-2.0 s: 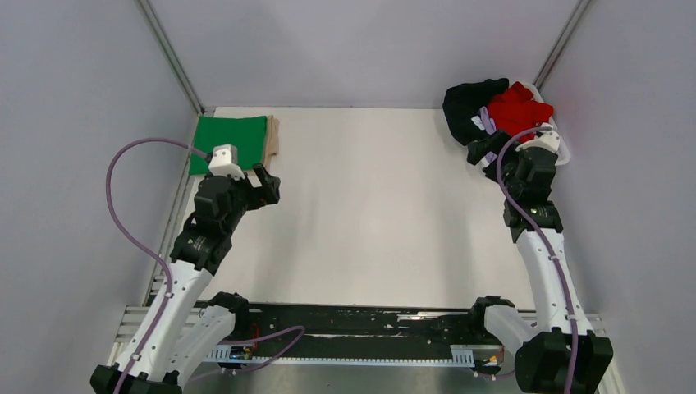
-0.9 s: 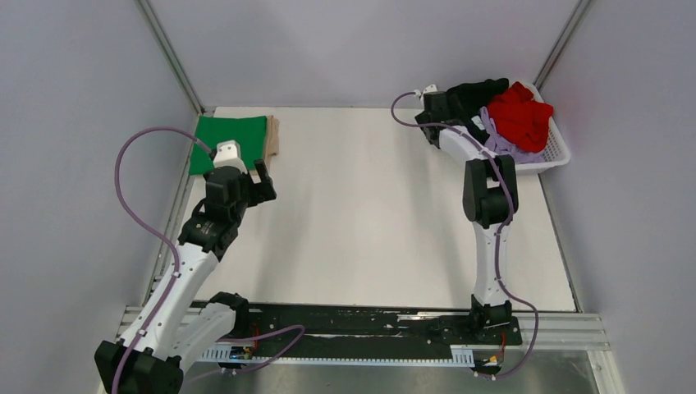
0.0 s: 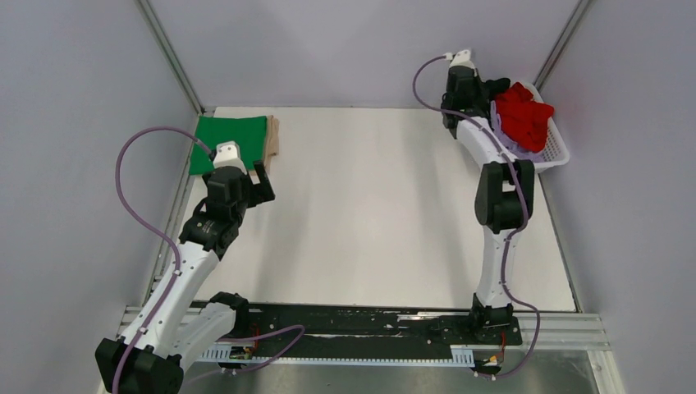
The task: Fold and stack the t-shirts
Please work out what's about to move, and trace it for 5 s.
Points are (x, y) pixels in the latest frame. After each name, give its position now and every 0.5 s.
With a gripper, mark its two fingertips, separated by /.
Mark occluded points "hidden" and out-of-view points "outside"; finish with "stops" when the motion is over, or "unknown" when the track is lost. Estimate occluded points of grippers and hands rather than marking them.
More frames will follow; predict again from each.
black t-shirt: (469, 102) (520, 86) (482, 74) (349, 155) (353, 193) (360, 191) stops
lavender t-shirt: (511, 139) (517, 147) (526, 132) stops
red t-shirt: (524, 115) (494, 114) stops
robot's left gripper: (235, 188)/(267, 181) (237, 188)/(269, 181) (240, 188)/(271, 181) (238, 193)/(267, 180) (249, 209)/(278, 197) (270, 224)/(297, 214) (269, 200)/(294, 190) (283, 187)/(296, 182) (307, 181)/(307, 181) (296, 170)/(296, 170) (295, 170)/(295, 170)
robot's right gripper: (490, 93)/(491, 92) (601, 20)/(602, 21) (518, 19)/(518, 19) (376, 78)/(377, 78) (382, 130)/(402, 140) (372, 182)/(404, 183) (348, 238)/(379, 233) (389, 213)/(419, 222) (428, 190)/(451, 209) (425, 177)/(438, 189) (404, 173)/(412, 179)

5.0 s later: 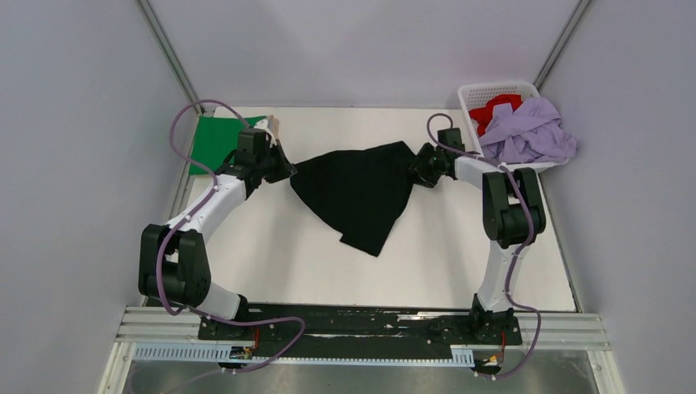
black t-shirt: (360, 188) (373, 152) (398, 160) (399, 196) (391, 222) (391, 221) (391, 221) (391, 221) (391, 221) (390, 220) (368, 202)
robot's left gripper: (295, 170)/(295, 170) (279, 142)/(279, 142) (193, 109)/(193, 109) (256, 157)/(256, 157) (272, 209)/(272, 209) (272, 212)/(272, 212) (273, 211)/(273, 211) (273, 213)/(273, 213) (274, 214)/(274, 214) (274, 214)/(274, 214) (250, 130)/(250, 130)
robot's right gripper: (405, 173)/(414, 181) (424, 144)/(425, 144) (526, 99)/(528, 99) (461, 132)/(462, 132) (418, 184)/(448, 188) (402, 251)/(430, 260) (396, 240)/(422, 249) (389, 235)/(412, 243) (391, 251)/(407, 257) (401, 245)/(401, 245) (440, 150)/(441, 150)

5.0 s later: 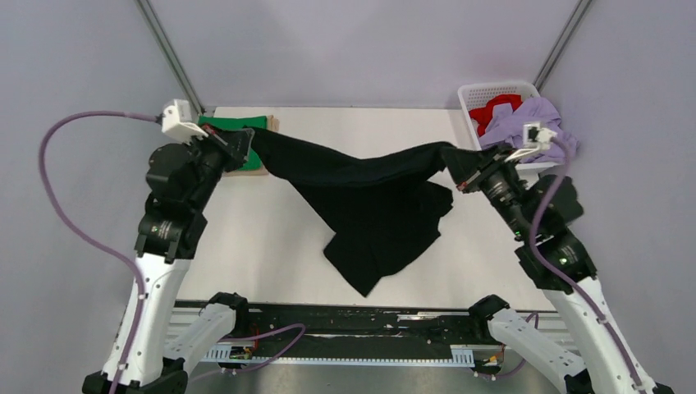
black t-shirt: (368, 202) (381, 191) (319, 239) (345, 202) (352, 211) (356, 217) (360, 216) stops
robot's left gripper: (249, 129)/(249, 129) (126, 105)/(126, 105) (131, 93)/(131, 93) (259, 71)/(259, 71) (288, 125)/(311, 119) (313, 158)/(340, 154) (299, 248)/(326, 239) (334, 164)/(356, 152) (318, 167)/(344, 160) (318, 188)/(342, 181) (296, 190)/(317, 177)
robot's right gripper: (442, 149)/(442, 149) (556, 144)/(556, 142) (543, 131)/(544, 130) (451, 82)/(452, 83) (433, 112)/(457, 125) (393, 151)/(417, 158) (385, 181)/(409, 188) (366, 241)/(390, 245) (359, 231)/(384, 232) (408, 210)/(432, 223) (473, 219)/(494, 244)

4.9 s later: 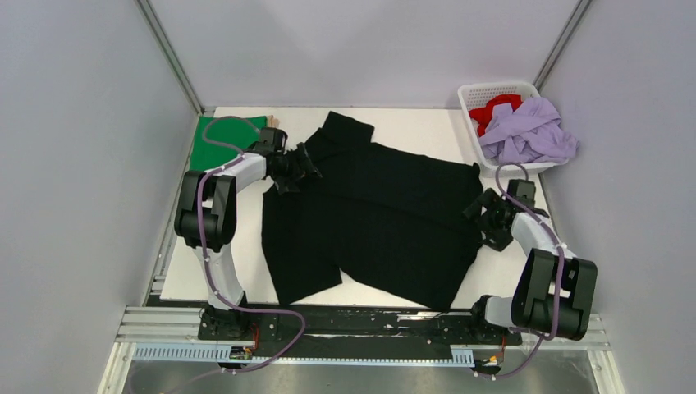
black t-shirt: (364, 216) (357, 217) (356, 218) (360, 193) (362, 183) (362, 183) (362, 183) (362, 183) (362, 185) stops
robot's left gripper: (298, 190)/(319, 176) (280, 199)/(304, 186) (304, 198)/(330, 191) (310, 180)/(334, 169) (309, 170)/(335, 163) (273, 244)/(303, 239) (280, 266)/(298, 263) (292, 261)/(292, 261) (293, 270)/(293, 270) (292, 274)/(292, 274) (291, 275)/(291, 275)
robot's right gripper: (462, 217)/(484, 240) (466, 202)/(489, 223) (407, 214)/(435, 225) (413, 182)/(438, 195) (422, 169)/(449, 181) (453, 206)/(480, 226) (462, 212)/(487, 234) (463, 213)/(488, 236) (463, 236)/(479, 255) (463, 252)/(473, 262) (469, 249)/(469, 250)

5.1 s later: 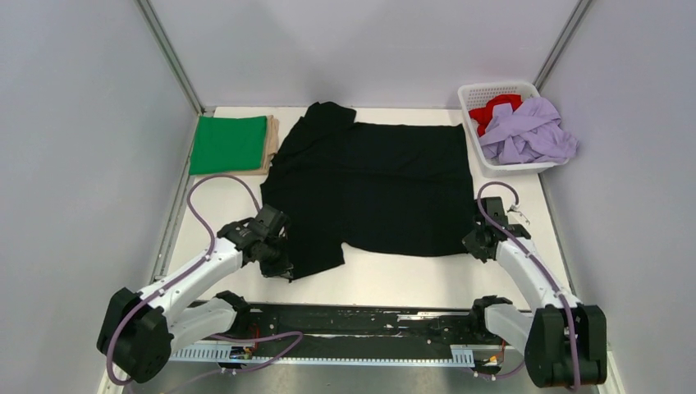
black t-shirt: (361, 189) (363, 203) (366, 207) (368, 197) (368, 187) (368, 183) (368, 181) (368, 181) (368, 187) (368, 229) (366, 249)
robot's left gripper: (291, 276)/(291, 276) (287, 288)/(287, 288) (301, 280)/(301, 280) (320, 221)/(320, 221) (303, 187)/(303, 187) (294, 169)/(294, 169) (285, 160)/(306, 151) (302, 181)/(327, 173) (310, 197)/(333, 190) (307, 252)/(332, 245) (288, 270)/(315, 259)
robot's right gripper: (470, 248)/(471, 249) (474, 262)/(475, 263) (471, 263)/(472, 263) (468, 236)/(469, 237) (480, 222)/(480, 223) (478, 208)/(478, 209) (467, 183)/(484, 198) (421, 193)/(447, 207) (411, 204)/(438, 215) (414, 251)/(442, 266) (421, 266)/(449, 285)

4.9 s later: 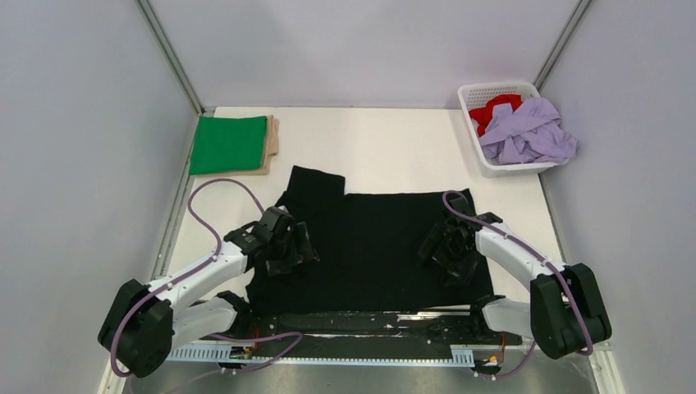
robot's left gripper: (290, 269)/(317, 259) (288, 260)/(315, 247) (285, 243)/(312, 233) (288, 161)/(316, 155) (287, 161)/(310, 158) (300, 163)/(307, 163) (307, 161)/(307, 161) (304, 154)/(304, 154) (303, 152)/(303, 152) (306, 148)/(306, 148) (309, 167)/(309, 167)
robot's right gripper: (419, 265)/(447, 284) (427, 261)/(455, 281) (427, 239)/(454, 259) (439, 204)/(464, 224) (445, 201)/(470, 221) (452, 202)/(477, 223) (459, 196)/(482, 216) (465, 183)/(480, 193) (468, 189)/(477, 194) (469, 189)/(470, 189) (462, 189)/(462, 190)

